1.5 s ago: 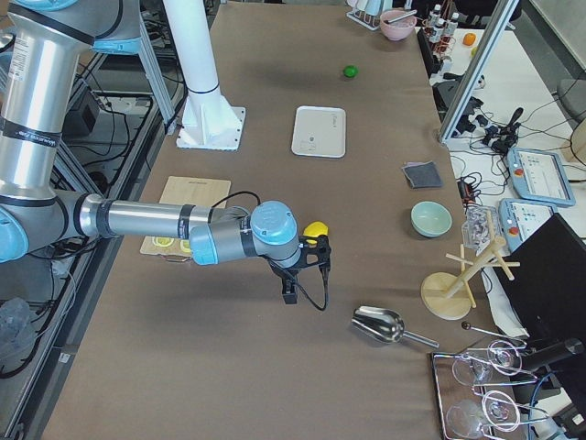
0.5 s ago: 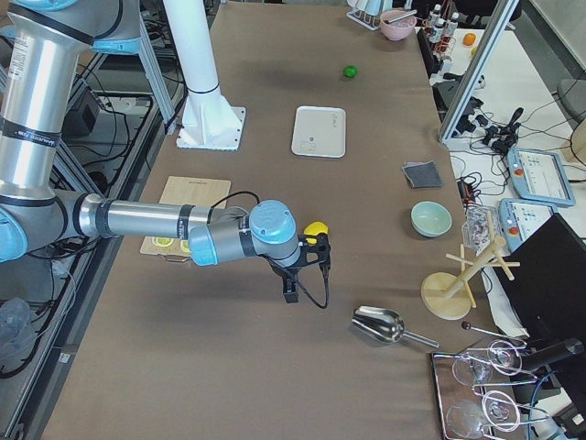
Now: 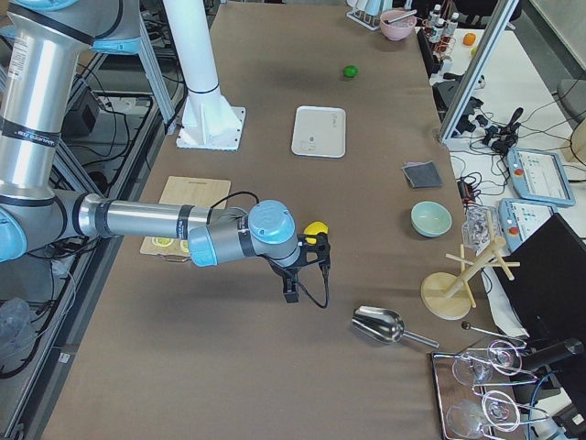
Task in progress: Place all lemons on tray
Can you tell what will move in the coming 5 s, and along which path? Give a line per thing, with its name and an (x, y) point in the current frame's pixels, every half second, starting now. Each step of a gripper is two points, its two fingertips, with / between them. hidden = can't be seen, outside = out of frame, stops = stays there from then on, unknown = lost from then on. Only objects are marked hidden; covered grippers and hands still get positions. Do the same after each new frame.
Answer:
green lime: (350, 71) (350, 71) (350, 71) (350, 71) (350, 71) (350, 72) (348, 77) (345, 83) (336, 97) (328, 109) (325, 117)
robot's left gripper: outside outside/(345, 2) (350, 26)/(341, 33) (351, 52)/(344, 60) (350, 65)/(344, 73) (350, 70)/(344, 76) (350, 72)/(347, 77) (342, 87)/(340, 90) (328, 109)/(326, 112) (326, 111)/(324, 113) (323, 109)/(319, 114)
robot's right gripper: (294, 264)/(296, 295) (298, 258)/(301, 290) (314, 240)/(316, 268) (322, 227)/(321, 253) (323, 225)/(321, 251) (323, 226)/(322, 251) (323, 225)/(322, 251) (322, 225)/(322, 250) (322, 225)/(321, 250) stops

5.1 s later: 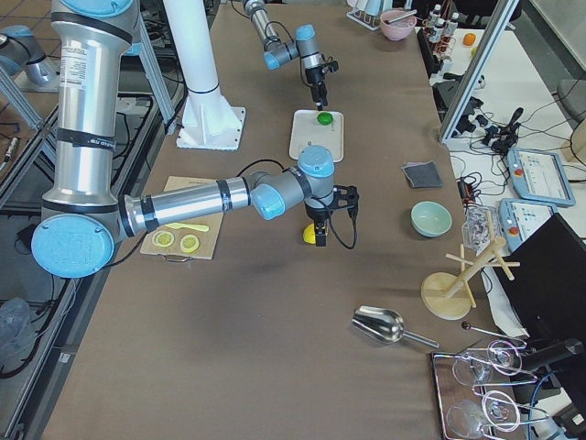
yellow lemon: (316, 233) (316, 233) (316, 233) (316, 233) (315, 234) (316, 222) (319, 202) (321, 182) (321, 168) (322, 153) (322, 139)
robot's left gripper: (324, 107)/(319, 112) (333, 85)/(327, 90) (336, 79)/(329, 84) (336, 79)/(329, 85) (336, 79)/(329, 85) (336, 79)/(329, 85) (335, 80)/(329, 85) (335, 79)/(329, 85) (335, 79)/(329, 85) (335, 80)/(328, 85) (340, 71)/(334, 76)
robot's right gripper: (321, 219)/(322, 244) (324, 210)/(327, 232) (319, 209)/(329, 226) (309, 221)/(324, 236) (306, 227)/(320, 241) (309, 231)/(319, 241) (316, 204)/(322, 216) (315, 159)/(313, 172) (320, 136)/(317, 146) (327, 124)/(321, 139) (332, 135)/(331, 153)

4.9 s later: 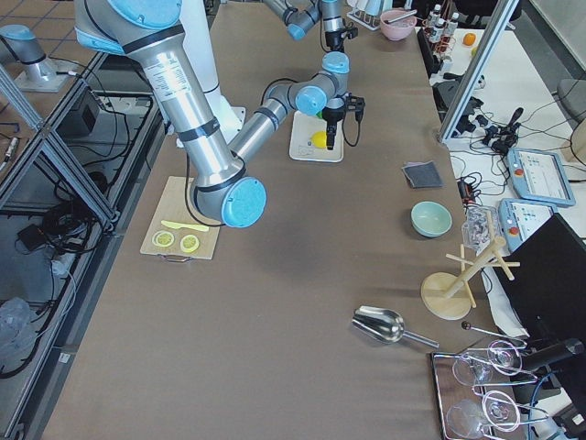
robot's left gripper: (339, 73)/(332, 78) (355, 44)/(347, 50) (364, 2)/(354, 9) outside outside outside stops
robot's right gripper: (331, 132)/(330, 149) (336, 175)/(340, 196) (314, 244)/(325, 270) (268, 300)/(273, 334) (266, 301)/(268, 335) (279, 283)/(280, 317) (280, 281)/(281, 315) (278, 280)/(280, 313) stops

